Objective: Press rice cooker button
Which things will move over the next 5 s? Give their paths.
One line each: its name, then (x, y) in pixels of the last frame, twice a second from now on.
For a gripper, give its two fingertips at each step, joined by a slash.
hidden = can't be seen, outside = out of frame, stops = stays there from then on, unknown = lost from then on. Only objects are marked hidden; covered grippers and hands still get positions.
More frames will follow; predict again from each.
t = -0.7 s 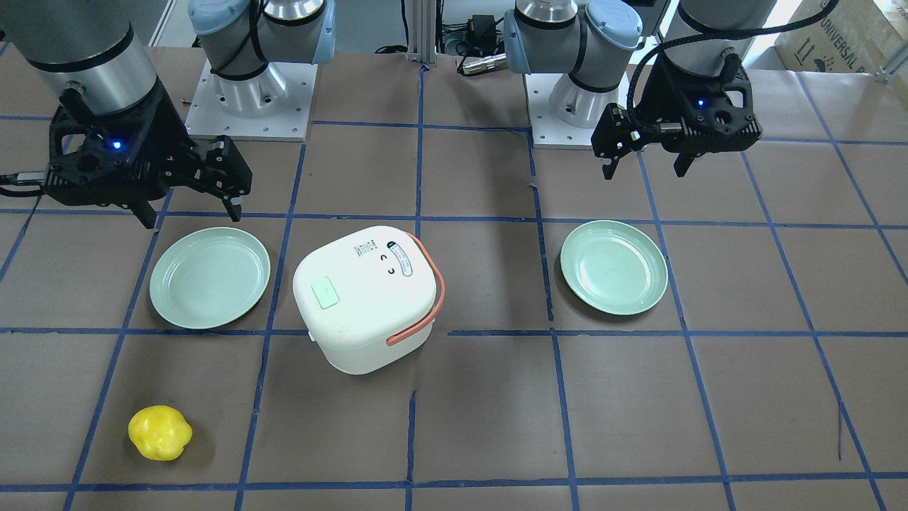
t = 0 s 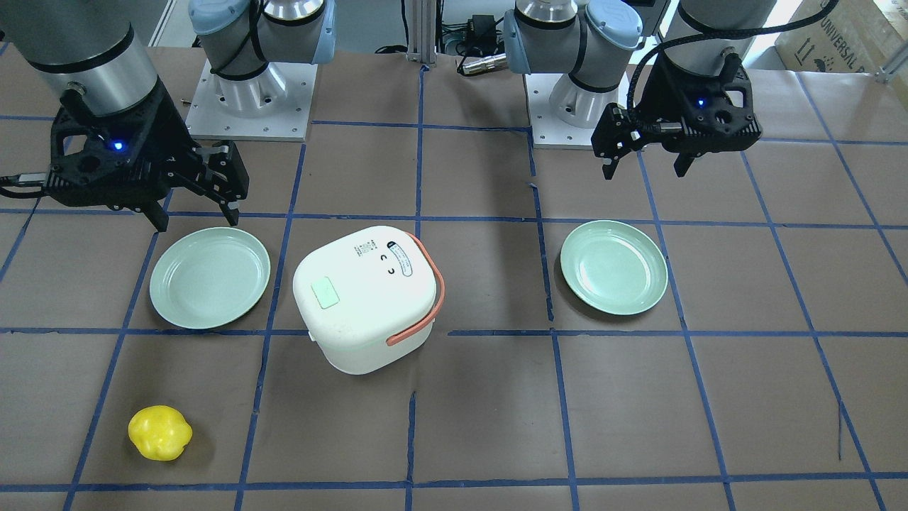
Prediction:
robot's right gripper: (234, 219)/(163, 224) (222, 231)/(200, 232) (246, 250)/(246, 250) (283, 274)/(283, 274) (299, 284)/(298, 284) (311, 292)/(311, 292) (323, 297)/(323, 297) (324, 299)/(324, 299) (325, 300)/(325, 300) (323, 292)/(320, 293) (308, 260)/(254, 272)

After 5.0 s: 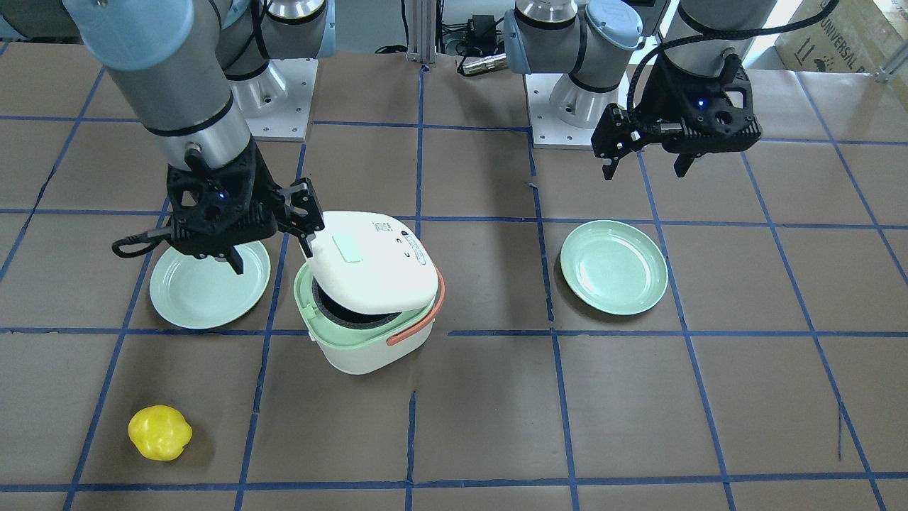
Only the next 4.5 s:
robot's right gripper: (303, 256)/(245, 269) (240, 235)/(161, 244) (228, 221)/(146, 228) (231, 216)/(149, 223) (223, 213)/(138, 220) (227, 204)/(145, 212) (237, 198)/(159, 206) (254, 182)/(183, 190) (253, 175)/(183, 183) (241, 176)/(167, 184)

